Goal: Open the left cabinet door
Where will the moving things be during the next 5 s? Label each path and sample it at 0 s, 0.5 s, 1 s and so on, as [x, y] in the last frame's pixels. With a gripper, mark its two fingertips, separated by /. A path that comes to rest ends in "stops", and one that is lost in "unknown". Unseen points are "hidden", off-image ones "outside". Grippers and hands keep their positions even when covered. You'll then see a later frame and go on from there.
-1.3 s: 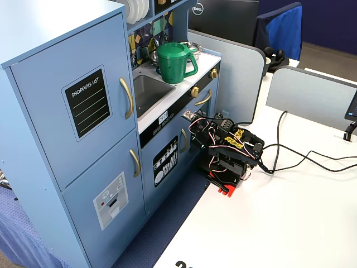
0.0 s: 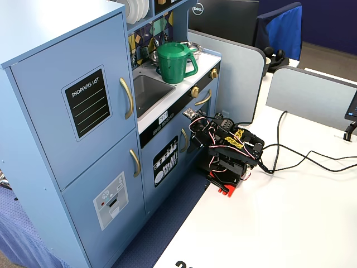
blue cabinet door with shopping list: [81, 99] [81, 99] [81, 99] [81, 99] [82, 99] [82, 99] [83, 100] [87, 101] [89, 103] [89, 103] [94, 106]
black robot gripper: [187, 152]/[190, 152] [174, 135]/[176, 138] [162, 117]/[162, 123] [150, 99]/[148, 109] [141, 100]/[140, 111] [132, 101]/[132, 114] [127, 102]/[128, 116] [138, 103]/[139, 116] [146, 103]/[148, 116] [144, 99]/[145, 113] [147, 102]/[148, 116]

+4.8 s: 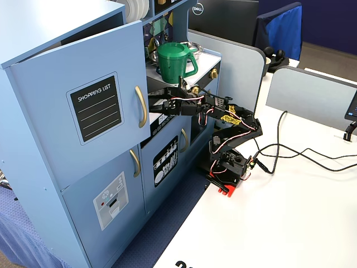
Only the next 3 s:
blue cabinet door with shopping list: [89, 103] [98, 110] [103, 118] [104, 121] [104, 123] stops
black robot gripper: [142, 97]/[143, 111] [154, 115]/[155, 129] [165, 141]/[169, 155] [174, 143]/[177, 154] [182, 146]/[185, 152] [191, 149]/[193, 151] [189, 151]/[191, 151]

